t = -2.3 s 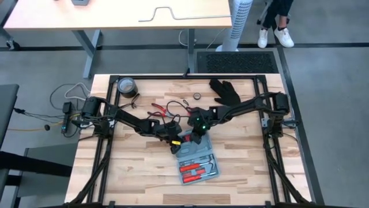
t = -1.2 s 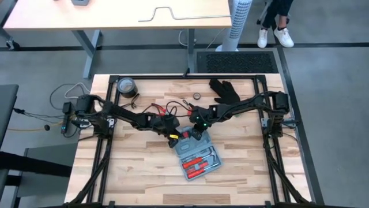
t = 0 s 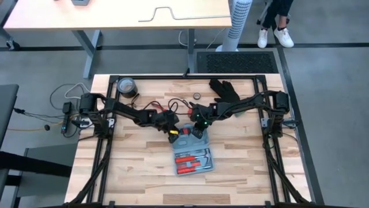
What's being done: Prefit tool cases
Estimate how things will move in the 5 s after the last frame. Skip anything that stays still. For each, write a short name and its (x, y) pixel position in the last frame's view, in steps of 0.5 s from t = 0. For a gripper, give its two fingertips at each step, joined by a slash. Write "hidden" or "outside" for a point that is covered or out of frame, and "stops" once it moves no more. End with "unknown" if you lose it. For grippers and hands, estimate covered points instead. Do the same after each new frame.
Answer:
right gripper: (194, 135)/(200, 139) (195, 134)/(201, 138) (195, 136)/(202, 139) stops

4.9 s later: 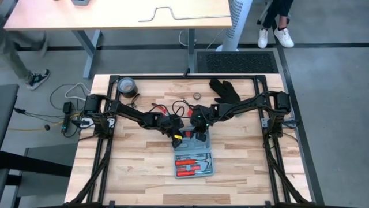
hex key set in red holder: (188, 134) (189, 133) (190, 133) (190, 135) (190, 138) (190, 139) (193, 141) stops
left gripper: (175, 147)/(182, 136) (176, 147)/(183, 136) (177, 147)/(184, 136) (179, 149)/(186, 138) (180, 148)/(187, 139) (182, 145)/(189, 137) (175, 143)/(183, 132) (170, 157)/(182, 145) (171, 160)/(182, 148) stops
right gripper: (197, 138)/(204, 141) (197, 137)/(204, 140) (198, 137)/(205, 140) (199, 138)/(206, 141) (196, 141)/(207, 143) (193, 144)/(208, 146) (194, 140)/(213, 146) (195, 143)/(215, 149) (195, 141)/(213, 146) (196, 132)/(210, 135) (195, 139)/(210, 139)

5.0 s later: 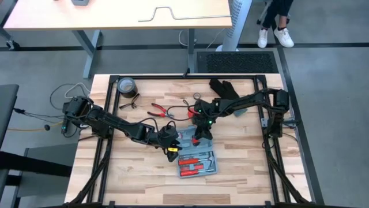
blue-grey tool case: (195, 152) (196, 153) (196, 154) (196, 155) (197, 158) stops
hex key set in red holder: (195, 141) (196, 142) (197, 143) (197, 145) (197, 148) (193, 131) (193, 115) (197, 110) (202, 105) stops
left gripper: (171, 161)/(182, 148) (171, 161)/(182, 148) (171, 161)/(182, 148) (170, 162)/(181, 149) (170, 162)/(180, 149) (168, 163)/(178, 150) (166, 164)/(175, 150) stops
right gripper: (195, 139)/(210, 139) (195, 140)/(210, 141) (195, 140)/(209, 141) (195, 142)/(211, 142) (196, 145)/(211, 145) (194, 127)/(209, 131) (195, 112)/(208, 118) (199, 107)/(208, 111) (202, 102)/(208, 105) (204, 102)/(210, 105) (205, 102)/(213, 105)

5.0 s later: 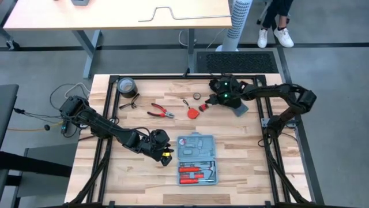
blue-grey tool case: (197, 159) (197, 159) (197, 159) (187, 152) (183, 149) (184, 149) (184, 150) (184, 150) (184, 150) (183, 149) (182, 147)
left gripper: (165, 166)/(174, 151) (169, 156)/(179, 142) (167, 160)/(178, 147) (165, 151)/(174, 142) (158, 156)/(167, 150) (155, 164)/(164, 159) (155, 167)/(165, 161) (156, 169)/(166, 164) (157, 171)/(167, 164) (158, 171)/(169, 164) (159, 170)/(170, 161)
right gripper: (205, 102)/(213, 105) (210, 122)/(223, 128) (214, 155)/(219, 165) (204, 150)/(209, 161) (201, 150)/(207, 162) (201, 153)/(207, 166) (198, 158)/(205, 170) (196, 163)/(203, 174) stops

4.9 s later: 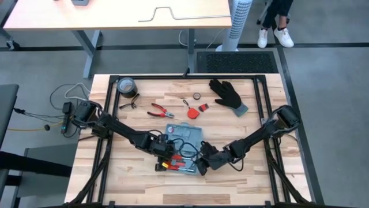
blue-grey tool case: (183, 149) (182, 145) (182, 144) (182, 143) (183, 142) (183, 142) (182, 143) (182, 144) (182, 144) (183, 143) (181, 139)
right gripper: (196, 162)/(204, 175) (196, 158)/(204, 173) (197, 156)/(205, 171) (198, 154)/(205, 169) (198, 152)/(205, 166) (196, 152)/(203, 165) (195, 153)/(201, 166) (194, 153)/(201, 166) (195, 154)/(202, 167) (194, 153)/(201, 166) (191, 152)/(199, 167)

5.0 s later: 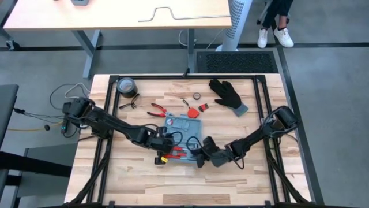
blue-grey tool case: (181, 139) (182, 139) (183, 140) (185, 139) (186, 139) (187, 140) (189, 141) (189, 139) (186, 136) stops
right gripper: (191, 152)/(199, 167) (193, 156)/(202, 171) stops

